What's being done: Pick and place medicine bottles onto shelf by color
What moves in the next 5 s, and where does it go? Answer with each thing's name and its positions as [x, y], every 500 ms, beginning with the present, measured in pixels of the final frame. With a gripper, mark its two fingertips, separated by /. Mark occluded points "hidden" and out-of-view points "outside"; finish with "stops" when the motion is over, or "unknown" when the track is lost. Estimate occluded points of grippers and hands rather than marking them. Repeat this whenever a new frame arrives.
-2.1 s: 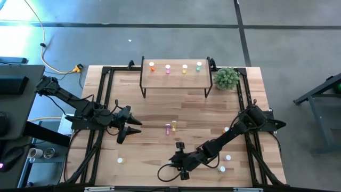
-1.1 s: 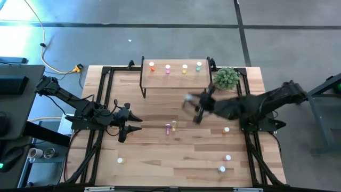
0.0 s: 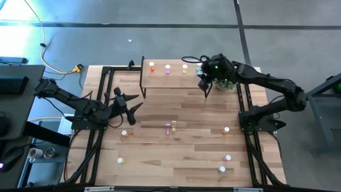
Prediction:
robot's left gripper: [140, 96]/[143, 102] [139, 90]/[143, 96] [138, 85]/[143, 91] [138, 84]/[142, 90] [138, 85]/[142, 91] [138, 85]/[142, 91] [138, 85]/[142, 91] [138, 85]/[142, 91] [138, 85]/[142, 91] [139, 93]/[143, 99] [138, 118]/[139, 125]
robot's right gripper: [198, 75]/[200, 72] [196, 81]/[198, 78] [197, 75]/[199, 72] [197, 73]/[200, 71] [196, 74]/[199, 72] [196, 74]/[199, 72] [196, 74]/[199, 72] [195, 75]/[200, 71] [194, 70]/[199, 66] [194, 72]/[198, 67] [189, 84]/[193, 78]

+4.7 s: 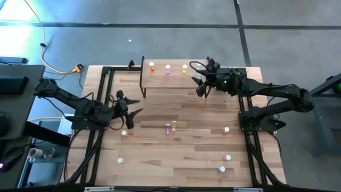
orange bottle with white cap: [125, 134] [125, 134] [125, 134] [125, 134] [125, 134] [125, 134] [125, 134] [126, 133] [129, 132] [138, 112] [144, 87]
robot's left gripper: [141, 102]/[143, 109] [133, 125]/[133, 132] [122, 131]/[123, 138] [118, 133]/[120, 139] [120, 132]/[123, 138] [123, 130]/[126, 135] [125, 130]/[128, 136] [126, 130]/[128, 134] [128, 130]/[130, 133] [140, 113]/[141, 117] [144, 77]/[146, 81]
robot's right gripper: [192, 77]/[196, 71] [189, 88]/[192, 82] [189, 96]/[192, 90] stops

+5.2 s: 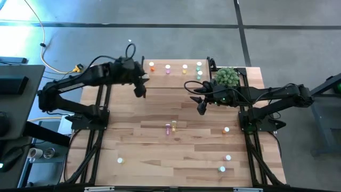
orange bottle with white cap: [146, 77] [152, 74] [152, 70] [151, 70] [151, 70] [151, 71] hidden hidden hidden hidden [151, 76]
robot's left gripper: [147, 75]/[149, 79] [154, 75]/[155, 79] [151, 72]/[153, 75] [151, 73]/[153, 76] [150, 73]/[153, 76] [151, 73]/[154, 76] [151, 73]/[153, 75] [150, 73]/[153, 76] [151, 72]/[155, 76] [150, 66]/[154, 71] [143, 73]/[146, 79]

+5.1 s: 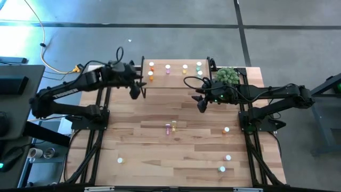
robot's left gripper: [143, 77]/[146, 83] [148, 95]/[150, 101] [151, 105]/[152, 111] [151, 110]/[151, 116] [150, 113]/[151, 119] [150, 117]/[150, 123] [150, 115]/[150, 121] stops
robot's right gripper: [192, 97]/[195, 91] [199, 109]/[202, 104] [211, 121]/[215, 117] [215, 132]/[219, 127] [217, 157]/[220, 151] [221, 175]/[221, 167] [224, 185]/[222, 176] [225, 177]/[223, 168] [224, 176]/[221, 167] [223, 174]/[221, 166] [222, 173]/[221, 165]

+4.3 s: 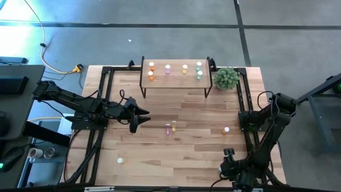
green bottle with white cap: [222, 169] hidden hidden hidden hidden hidden hidden hidden hidden [202, 82] [201, 81]
robot's left gripper: [149, 113]/[151, 119] [149, 113]/[151, 119] [149, 113]/[151, 119] [150, 114]/[152, 120] [151, 117]/[152, 122] [151, 118]/[152, 124] [150, 114]/[151, 122] [153, 110]/[154, 118] [151, 99]/[154, 107] [152, 88]/[155, 95] [150, 81]/[154, 88]
robot's right gripper: [223, 174]/[221, 166] [222, 173]/[221, 165] [221, 171]/[220, 166] [213, 167]/[213, 163] [200, 154]/[201, 150] [188, 126]/[190, 122] [182, 109]/[183, 105] [191, 88]/[193, 83] [201, 85]/[203, 81] [201, 82]/[203, 79] [198, 82]/[200, 78]

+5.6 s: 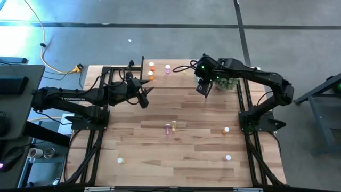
robot's left gripper: [150, 81]/[154, 87] [150, 81]/[154, 87] [149, 82]/[153, 88] [149, 82]/[153, 89] [149, 82]/[153, 89] [146, 87]/[148, 93] [142, 90]/[144, 96] [141, 92]/[144, 98] [142, 94]/[144, 100] [140, 96]/[142, 102] [137, 93]/[139, 99]
robot's right gripper: [199, 83]/[200, 79] [199, 83]/[200, 80] [198, 83]/[200, 79] [198, 83]/[201, 78] [195, 78]/[198, 73] [191, 83]/[194, 78] [184, 98]/[186, 93] [176, 111]/[182, 106] [171, 126]/[177, 122] [171, 128]/[177, 124] [172, 128]/[179, 124]

